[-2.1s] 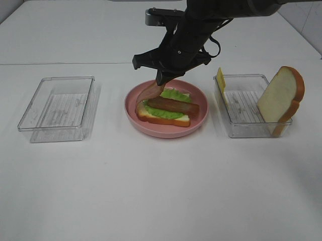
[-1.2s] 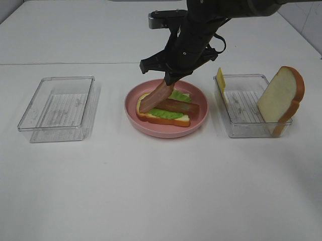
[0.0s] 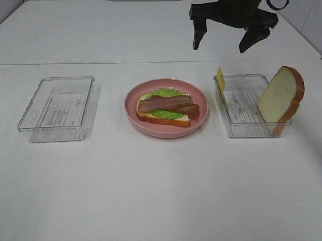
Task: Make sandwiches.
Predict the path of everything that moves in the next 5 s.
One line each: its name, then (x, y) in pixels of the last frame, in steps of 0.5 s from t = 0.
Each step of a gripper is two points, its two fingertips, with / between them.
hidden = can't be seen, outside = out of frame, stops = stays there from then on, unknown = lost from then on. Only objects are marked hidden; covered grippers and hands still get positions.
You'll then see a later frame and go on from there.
yellow cheese slice: (222, 87) (222, 87) (222, 87) (222, 87) (223, 88) (222, 79) (220, 67) (219, 54) (183, 59) (148, 81) (147, 93)
black robot gripper: (195, 50)/(241, 53) (196, 67)/(238, 72) (195, 82)/(234, 85) (198, 85)/(230, 87) (210, 86)/(226, 86) (215, 78)/(225, 76) (216, 64)/(224, 62) (218, 50)/(223, 48) (181, 55)/(186, 55) (147, 76)/(149, 79) (148, 89)/(150, 92)

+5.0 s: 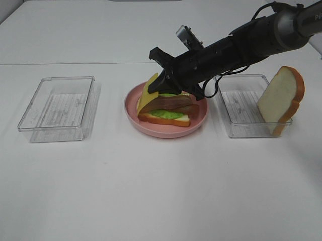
yellow cheese slice: (147, 94) (153, 103) (154, 105) stops
white bread slice: (281, 100) (281, 100) (281, 100) (281, 100) (281, 100) (281, 100) (281, 100) (282, 98) (249, 52) (188, 51) (157, 79)
black robot gripper: (148, 90)/(150, 93) (160, 97)/(168, 102) (165, 88)/(194, 95) (205, 65)/(250, 72) (272, 57)/(321, 64) (275, 77)/(318, 83) (272, 95)/(309, 98) (285, 95)/(303, 89) (255, 47)/(273, 47) (195, 47)/(210, 51) (162, 77)/(175, 81)

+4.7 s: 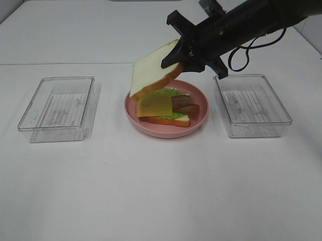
white bread slice: (156, 70) (158, 88) (160, 93) (163, 98) (164, 100) stops
black robot gripper: (162, 67)/(175, 72) (162, 85)/(174, 90) (163, 84)/(183, 93) (164, 83)/(193, 95) (201, 73)/(237, 84) (263, 57)/(304, 65) (301, 56)/(321, 62) outside outside outside outside

